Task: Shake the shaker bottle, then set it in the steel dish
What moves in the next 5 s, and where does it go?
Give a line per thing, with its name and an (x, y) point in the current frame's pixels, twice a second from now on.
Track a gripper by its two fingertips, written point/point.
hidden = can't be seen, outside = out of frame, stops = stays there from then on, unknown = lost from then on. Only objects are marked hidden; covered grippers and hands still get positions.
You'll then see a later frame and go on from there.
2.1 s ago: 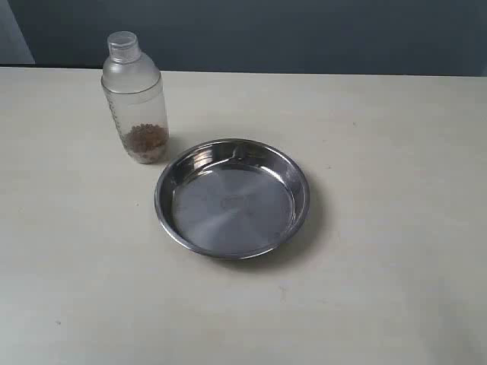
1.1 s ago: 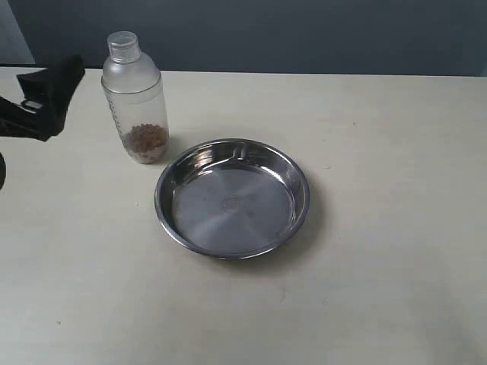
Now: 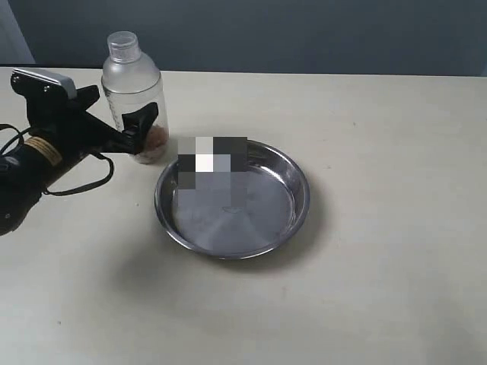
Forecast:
clear plastic shaker bottle: (135, 99) (135, 99) (136, 99) (139, 100) (133, 88) (149, 81) (165, 73) (177, 107) (190, 120) (201, 89) (194, 106)
robot's left gripper: (100, 84)/(157, 101) (113, 82)/(166, 98) (123, 79)/(174, 96) (130, 80)/(173, 96) (123, 66)/(168, 82) (104, 30)/(155, 44) (185, 69)/(222, 103) (185, 107)/(225, 143) (194, 18)/(244, 56) (205, 103)/(250, 135) (201, 35)/(254, 72)

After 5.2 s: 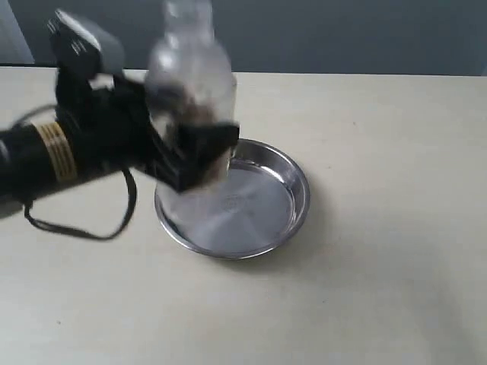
clear plastic shaker bottle: (192, 113) (191, 76) (187, 56) (164, 85) (189, 113) (174, 103) (213, 122) (232, 117) (224, 84) (220, 75) (223, 86)
robot's left gripper: (194, 78)/(244, 110) (193, 113)/(240, 145) (192, 11)/(249, 44) (167, 58)/(223, 79) (193, 89)/(247, 124) (174, 90)/(230, 100) (196, 102)/(253, 117) (197, 102)/(255, 116) (217, 94)/(275, 120) (227, 72)/(288, 107) (227, 53)/(291, 91)

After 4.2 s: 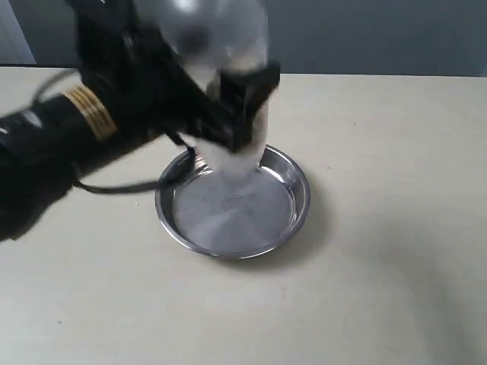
clear plastic shaker bottle: (218, 68) (221, 80) (225, 91) (228, 102) (234, 48) (239, 61) (238, 79) (232, 86) (227, 103) (221, 120) (218, 107)
robot's left gripper: (218, 49)/(283, 77) outside/(296, 37) (215, 15)/(285, 40) (222, 74)/(282, 100) (227, 91)/(283, 116) (236, 98)/(292, 125) (234, 53)/(295, 75) (229, 54)/(290, 80) (205, 73)/(265, 95) (208, 96)/(264, 117) (207, 78)/(264, 96)

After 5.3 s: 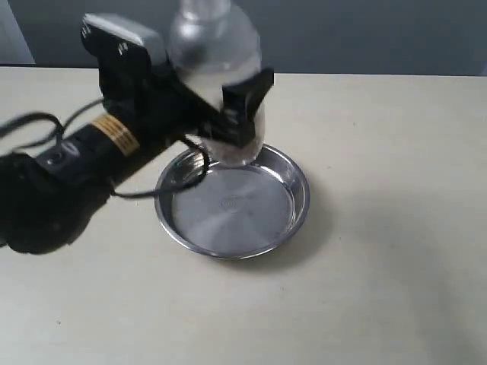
clear plastic shaker bottle: (219, 76) (203, 44) (206, 68) (208, 93) (210, 59) (220, 94) (220, 135) (226, 116) (221, 96) (204, 96) (205, 67)
robot's left gripper: (206, 51)/(268, 71) (189, 3)/(258, 21) (202, 61)/(263, 89) (203, 52)/(264, 79) outside/(278, 15) outside (212, 8)/(280, 31) (150, 16)/(216, 24) (196, 53)/(257, 85) (190, 84)/(248, 105) (189, 41)/(254, 57)

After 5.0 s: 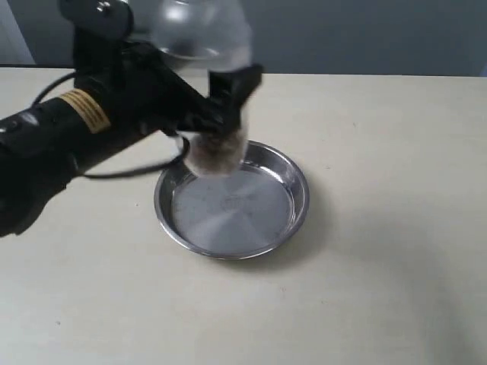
clear plastic shaker bottle: (205, 67) (197, 90) (200, 93) (188, 73) (194, 39) (205, 74) (216, 102) (219, 125) (222, 138) (226, 149) (235, 153)
robot's left gripper: (189, 41)/(254, 57) (182, 66)/(244, 76) (189, 64)/(251, 83) outside/(247, 2) outside/(269, 28) (195, 58)/(259, 81) (205, 79)/(265, 102) (205, 109)/(261, 126) (197, 120)/(251, 135) (210, 127)/(262, 143) (217, 126)/(269, 147)

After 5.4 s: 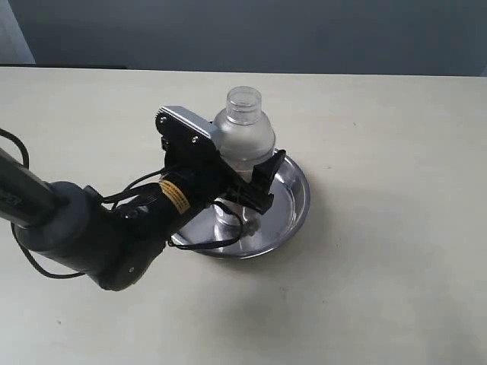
clear plastic shaker bottle: (243, 157) (237, 154) stops
robot's left gripper: (228, 122)/(283, 150) (220, 118)/(275, 143) (215, 116)/(271, 139) (216, 112)/(273, 134) (214, 76)/(276, 97) (185, 15)/(243, 33) outside outside outside outside outside

